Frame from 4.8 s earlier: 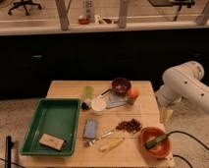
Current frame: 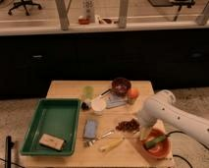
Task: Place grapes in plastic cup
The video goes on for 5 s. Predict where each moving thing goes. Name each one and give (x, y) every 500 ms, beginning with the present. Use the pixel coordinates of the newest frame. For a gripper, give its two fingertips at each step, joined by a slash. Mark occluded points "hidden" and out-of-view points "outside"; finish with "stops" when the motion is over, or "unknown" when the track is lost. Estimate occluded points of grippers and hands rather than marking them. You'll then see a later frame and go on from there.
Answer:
bunch of red grapes: (130, 126) (130, 126) (130, 126) (130, 126) (129, 125) (129, 125) (128, 122) (127, 118) (126, 114) (125, 110) (124, 106)
robot's right gripper: (142, 140)/(134, 117) (139, 138)/(131, 116) (135, 137)/(127, 115) (132, 137)/(125, 116) (134, 137)/(127, 117) (133, 132)/(130, 122) (132, 125)/(132, 124) (134, 121)/(133, 120) (134, 118)/(134, 117) (131, 113)/(130, 112) (128, 109)/(127, 107)

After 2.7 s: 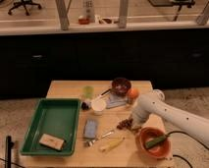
bunch of red grapes: (129, 125) (128, 120) (127, 116) (126, 112) (125, 108) (124, 104) (122, 102) (121, 99) (119, 97) (117, 95) (115, 92)
robot's right gripper: (132, 129)/(131, 124) (132, 124)/(132, 123) (134, 120)/(133, 119) (132, 115)/(131, 114) (129, 111)/(129, 109) (126, 107)/(126, 106) (124, 103)/(123, 102) (122, 100)/(121, 99) (121, 97)/(120, 95) (119, 94)/(119, 93) (118, 91)/(117, 90)

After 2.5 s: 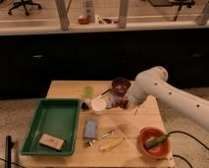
bunch of red grapes: (124, 104) (122, 102) (121, 99) (119, 97) (117, 95) (115, 92) (114, 90) (112, 87) (110, 85) (108, 83) (106, 80)
robot's right gripper: (126, 107)/(126, 106) (124, 103)/(123, 102) (122, 100)/(121, 99) (121, 97)/(120, 95) (119, 94)/(119, 93) (118, 91)/(117, 90) (117, 89)/(117, 88) (117, 87)/(116, 86) (115, 85)/(115, 84) (113, 84)/(113, 82) (110, 82)/(109, 81)

